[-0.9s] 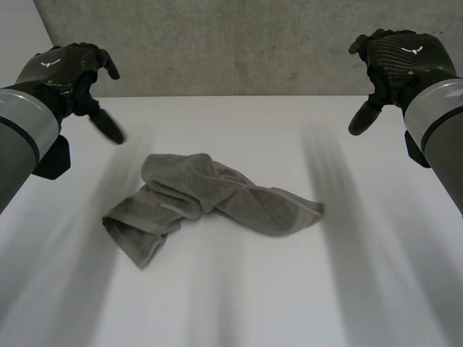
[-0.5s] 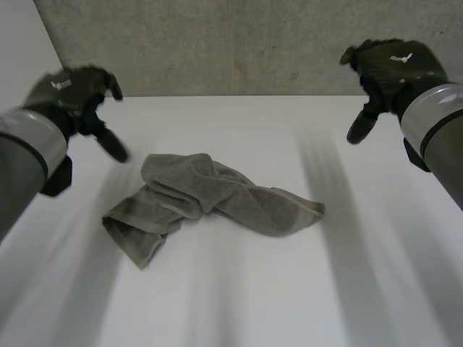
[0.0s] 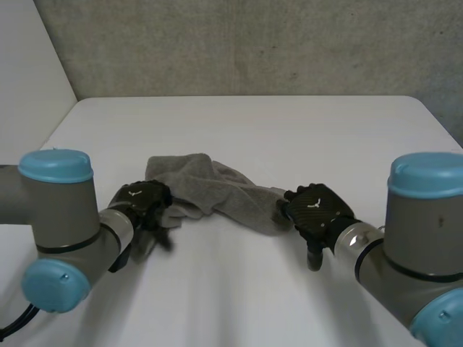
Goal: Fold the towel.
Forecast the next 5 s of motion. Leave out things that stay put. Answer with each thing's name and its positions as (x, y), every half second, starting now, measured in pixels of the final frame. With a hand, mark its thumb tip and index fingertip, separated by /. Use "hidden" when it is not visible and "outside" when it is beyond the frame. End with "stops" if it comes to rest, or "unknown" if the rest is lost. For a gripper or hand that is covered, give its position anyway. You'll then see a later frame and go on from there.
gray towel: (203, 202) (204, 200) (201, 200) (189, 207) (174, 220) (174, 220) (208, 184) (223, 225) (215, 222) (207, 219) (203, 217)
left hand: (169, 248)/(169, 202) (160, 225)/(163, 197) (148, 202)/(152, 183) (126, 186)/(129, 168) (98, 172)/(99, 155) (78, 174)/(85, 159) (49, 124)/(61, 101) (112, 182)/(114, 165) (98, 177)/(102, 159) (83, 172)/(90, 153) (75, 168)/(83, 148)
right hand: (314, 267)/(280, 215) (309, 258)/(283, 215) (301, 242)/(282, 214) (299, 236)/(279, 202) (303, 239)/(275, 184) (285, 240)/(268, 216) (349, 108)/(323, 90) (321, 176)/(306, 132) (321, 204)/(302, 166) (321, 232)/(297, 199) (319, 240)/(296, 215)

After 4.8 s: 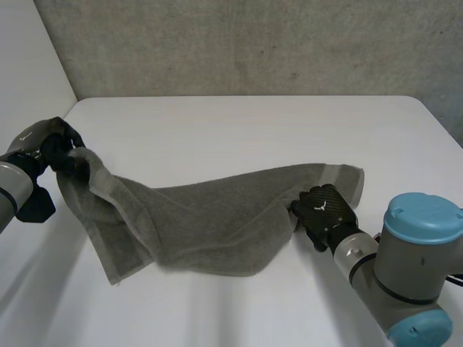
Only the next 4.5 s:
gray towel: (203, 218) (203, 215) (211, 209) (219, 204) (220, 211) (221, 206) (221, 164) (221, 83) (219, 80) (217, 173)
left hand: (74, 168)/(83, 149) (76, 167)/(84, 148) (77, 157)/(86, 138) (81, 149)/(90, 131) (94, 162)/(98, 145) (98, 163)/(100, 146) (71, 102)/(73, 79) (45, 43)/(47, 14) outside (90, 169)/(93, 150)
right hand: (320, 249)/(294, 219) (317, 228)/(299, 210) (329, 198)/(313, 187) (339, 175)/(323, 165) (323, 194)/(308, 160) (308, 173)/(296, 145) outside outside outside (329, 201)/(311, 189)

